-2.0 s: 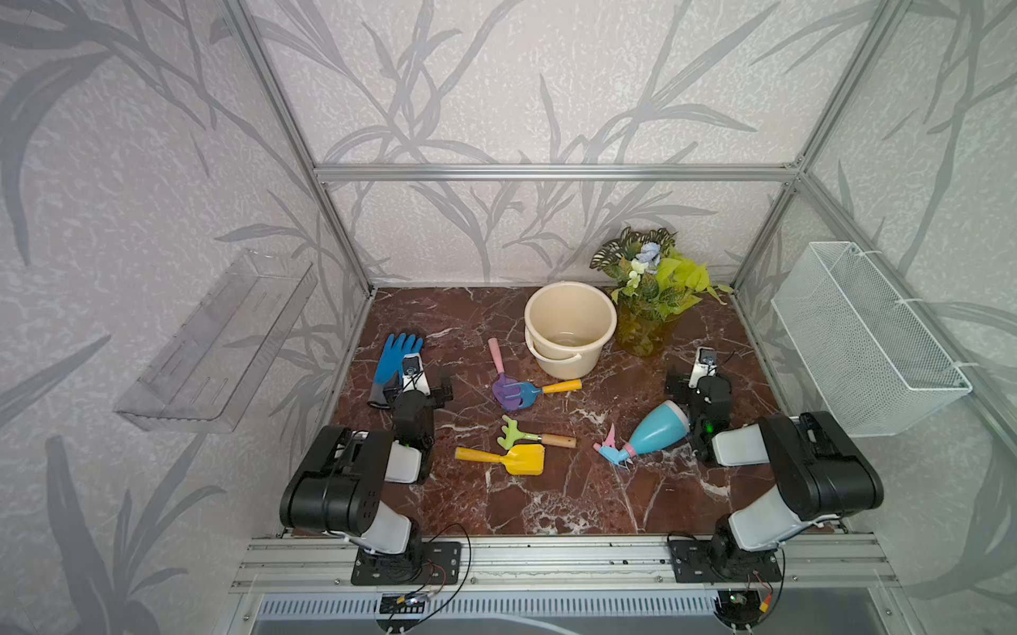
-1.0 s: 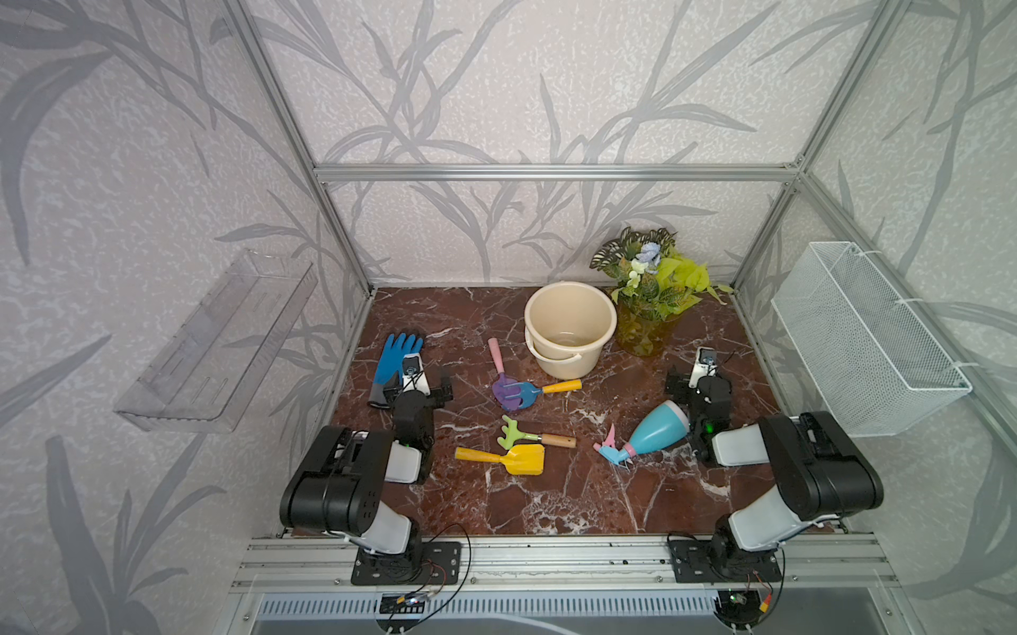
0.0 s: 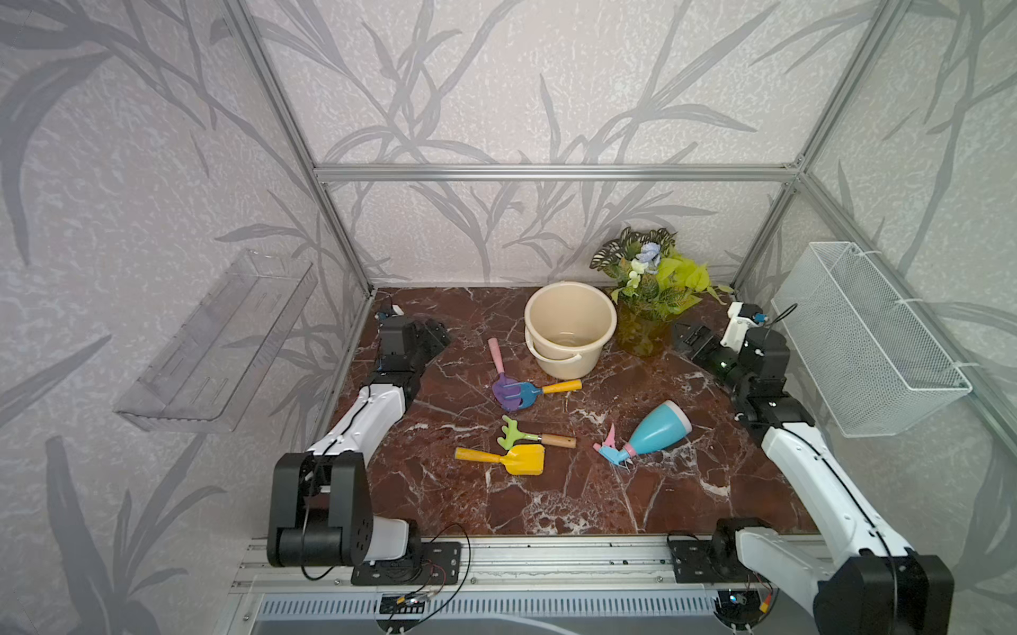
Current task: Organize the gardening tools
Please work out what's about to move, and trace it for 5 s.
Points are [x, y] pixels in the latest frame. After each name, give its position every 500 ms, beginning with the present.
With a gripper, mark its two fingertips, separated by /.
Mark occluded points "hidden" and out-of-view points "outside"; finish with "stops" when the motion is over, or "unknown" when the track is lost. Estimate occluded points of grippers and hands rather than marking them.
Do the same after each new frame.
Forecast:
purple shovel with pink handle: [504, 381] [504, 381] [504, 381] [504, 381] [504, 378] [504, 378] [500, 376] [486, 360] [475, 341] hidden hidden
robot's left gripper: [420, 343]/[444, 324] [484, 358]/[500, 348] [488, 367]/[501, 360] [497, 364]/[508, 359] [498, 362]/[507, 357] [493, 361]/[506, 357] [495, 360]/[503, 358] [478, 339]/[486, 337] [460, 313]/[470, 312] [527, 262]/[538, 262] [558, 268]/[568, 269]
robot's right gripper: [672, 321]/[694, 336] [629, 362]/[656, 371] [632, 377]/[661, 386] [635, 381]/[664, 390] [635, 382]/[664, 392] [637, 381]/[666, 391] [640, 381]/[670, 392] [642, 381]/[672, 392] [643, 381]/[672, 392] [647, 379]/[676, 390] [652, 381]/[682, 391]

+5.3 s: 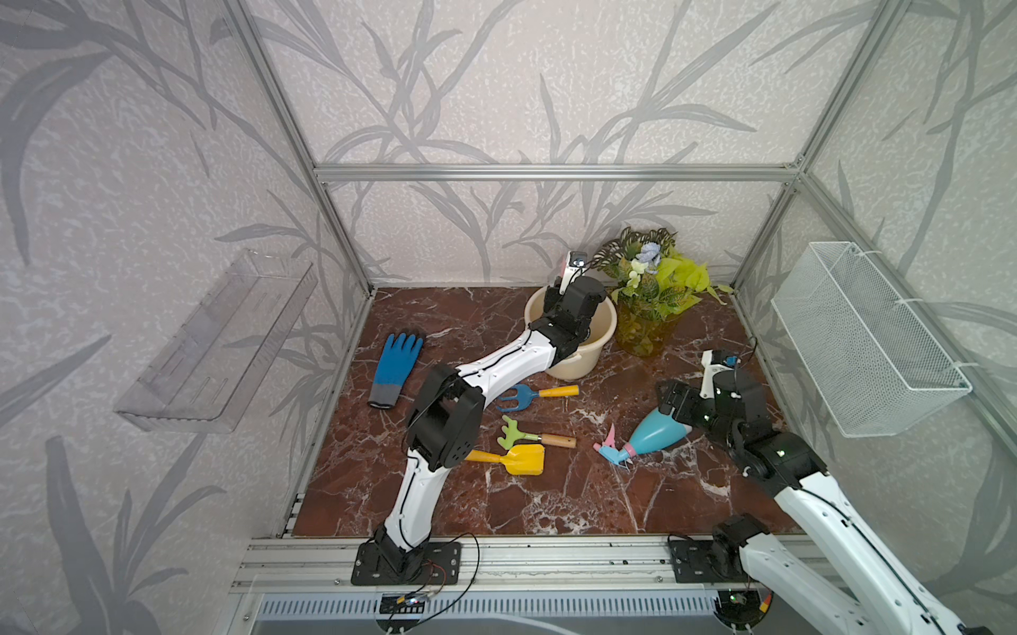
purple shovel with pink handle: [566, 298] hidden hidden [574, 321] stops
robot's left gripper: [561, 278]/[570, 279] [562, 294]/[571, 295] [558, 292]/[578, 295] [534, 278]/[571, 280] [486, 359]/[524, 355] [468, 427]/[499, 413] [471, 461]/[495, 442] [472, 466]/[493, 446] [475, 451]/[489, 436] [489, 435]/[499, 427] [485, 436]/[494, 430]
robot's right gripper: [655, 383]/[686, 394] [656, 384]/[687, 395] [655, 385]/[685, 396] [645, 387]/[676, 397] [641, 384]/[670, 393] [630, 389]/[660, 397] [616, 396]/[646, 402] [618, 392]/[648, 398] [622, 388]/[653, 395] [629, 388]/[661, 395] [633, 387]/[665, 395]

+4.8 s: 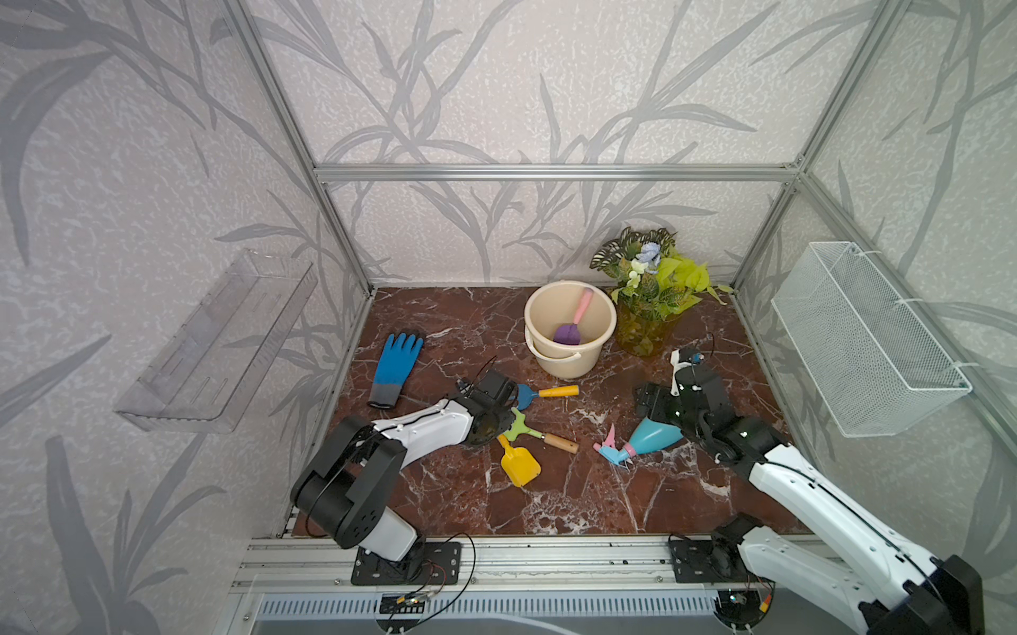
yellow shovel: [512, 452] [489, 465] [487, 416] [516, 332] [565, 307] [566, 305] hidden [555, 322] hidden [569, 329] [569, 329]
robot's left gripper: [491, 433]/[499, 426] [468, 438]/[477, 432] [461, 385]/[471, 380] [496, 280]/[507, 276] [556, 256]/[567, 256] [557, 287]/[567, 288] [558, 293]/[568, 293] [553, 295]/[573, 295] [543, 280]/[575, 279] [527, 324]/[560, 325] [534, 389]/[566, 397]
robot's right gripper: [632, 387]/[664, 395] [632, 386]/[664, 395] [630, 387]/[661, 395] [626, 386]/[657, 393] [626, 383]/[656, 389] [631, 381]/[662, 388] [634, 382]/[665, 389] [635, 384]/[666, 391] [628, 388]/[660, 395] [616, 391]/[646, 397] [610, 392]/[640, 397]

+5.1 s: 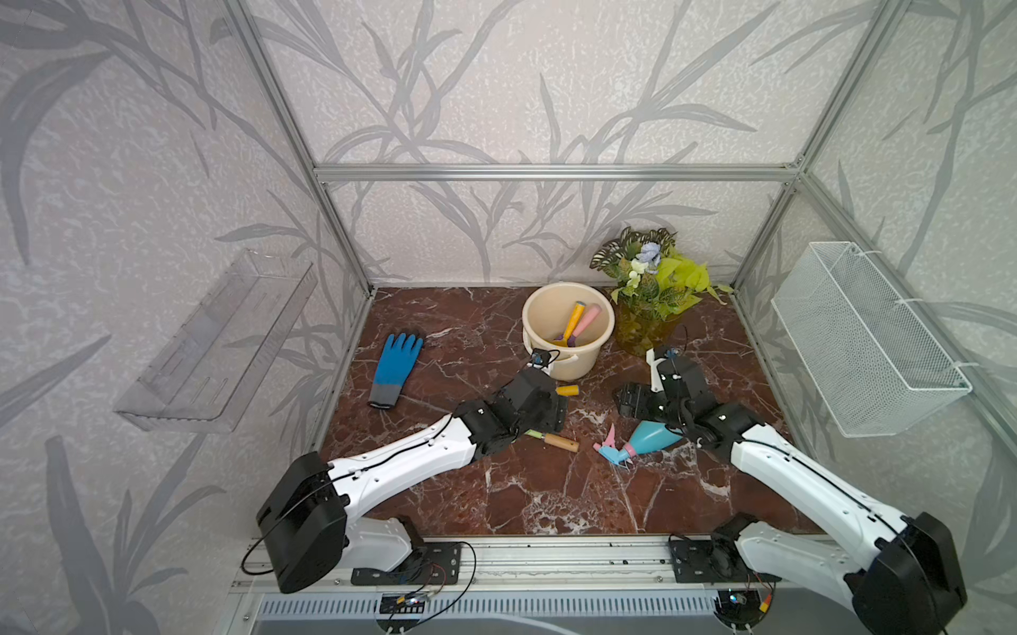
green rake with wooden handle: [537, 433] [537, 433] [537, 433] [536, 435] [536, 439] [537, 440] [538, 439] [536, 441] [532, 442] [518, 407] [507, 354]
robot's left gripper: [535, 395]/[567, 403] [518, 439]/[545, 438] [513, 451]/[540, 444] [511, 447]/[536, 436] [517, 442]/[541, 431] [531, 430]/[545, 425] [534, 428]/[542, 426] [525, 436]/[538, 435] [527, 435]/[532, 435] [507, 428]/[512, 427] [503, 338]/[509, 337]
robot's right gripper: [611, 392]/[640, 397] [605, 397]/[632, 401] [581, 423]/[592, 424] [562, 436]/[570, 436] [549, 449]/[558, 448] [577, 426]/[589, 426] [608, 416]/[622, 419] [610, 416]/[624, 419] [620, 413]/[635, 417] [620, 414]/[636, 419] [615, 404]/[631, 408]

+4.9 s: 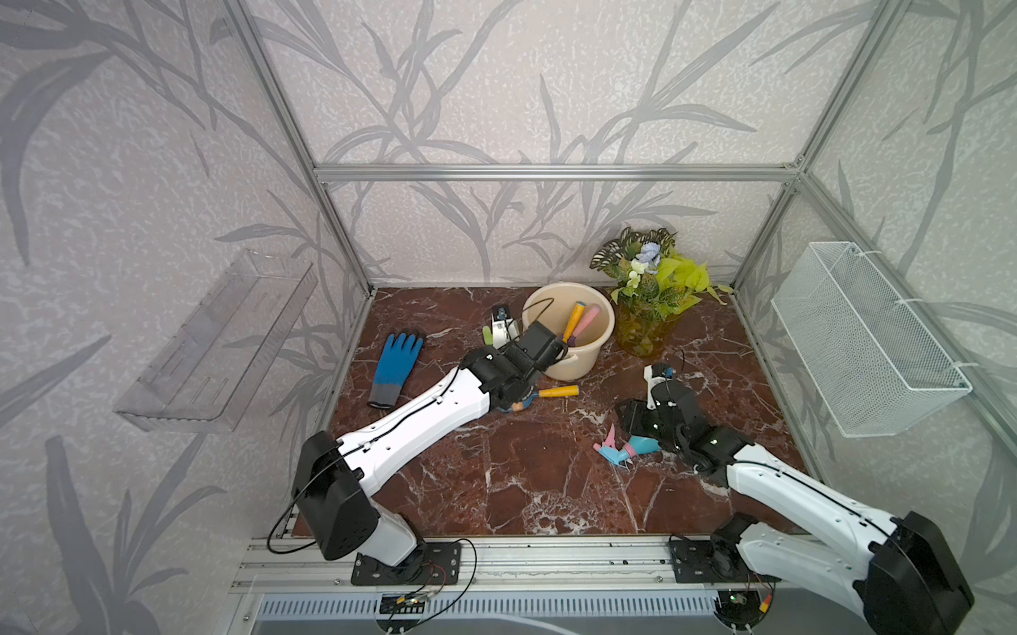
green rake with wooden handle: [504, 365] [530, 296] [549, 301] [551, 317] hidden hidden [559, 327] stops
blue fork with orange handle: [537, 395] [537, 395] [537, 395] [537, 395] [537, 395] [537, 395] [537, 395] [536, 395] [531, 396] [510, 404] [504, 410]
robot's left gripper: [503, 356]/[509, 355] [531, 284]/[537, 282] [550, 283]/[556, 283] [550, 304]/[556, 303] [548, 307]/[563, 305] [549, 291]/[581, 287] [510, 314]/[555, 305] [476, 361]/[518, 346] [462, 388]/[500, 368] [457, 406]/[491, 382] [470, 420]/[499, 400]
robot's right gripper: [615, 404]/[631, 408] [617, 404]/[633, 407] [622, 404]/[639, 407] [623, 401]/[641, 403] [624, 402]/[642, 404] [606, 399]/[632, 401] [577, 393]/[604, 398] [566, 395]/[591, 395] [554, 387]/[578, 385] [528, 422]/[549, 412] [528, 430]/[548, 415]

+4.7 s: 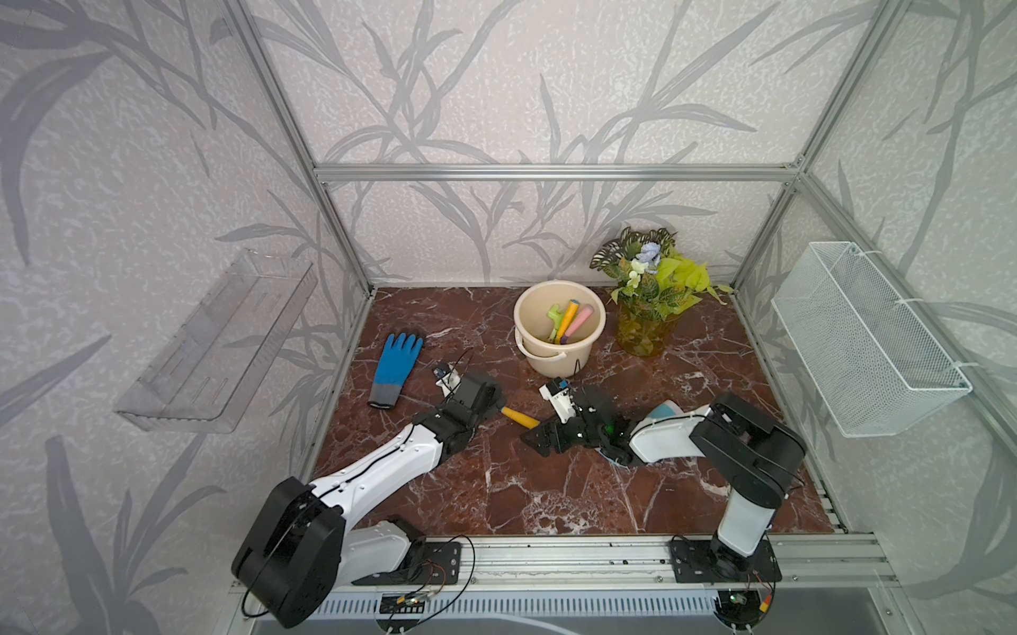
blue fork with orange handle: [502, 410] [505, 411] [505, 411] [505, 411] [505, 411] [505, 412] [498, 414] [486, 384] [486, 322] [514, 266] [547, 266]
robot's left gripper: [460, 412]/[493, 389] [485, 412]/[510, 395] [496, 410]/[515, 396] [498, 410]/[514, 398] [491, 418]/[508, 405] [497, 414]/[506, 407] [493, 413]/[499, 410] [477, 388]/[484, 385] [476, 318]/[483, 315] [518, 266]/[526, 265] [551, 265]/[558, 264]
robot's right gripper: [520, 437]/[539, 424] [539, 421]/[562, 407] [556, 418]/[582, 405] [565, 413]/[593, 401] [567, 415]/[595, 404] [572, 414]/[601, 404] [577, 410]/[607, 401] [581, 408]/[611, 399] [589, 403]/[620, 394] stops

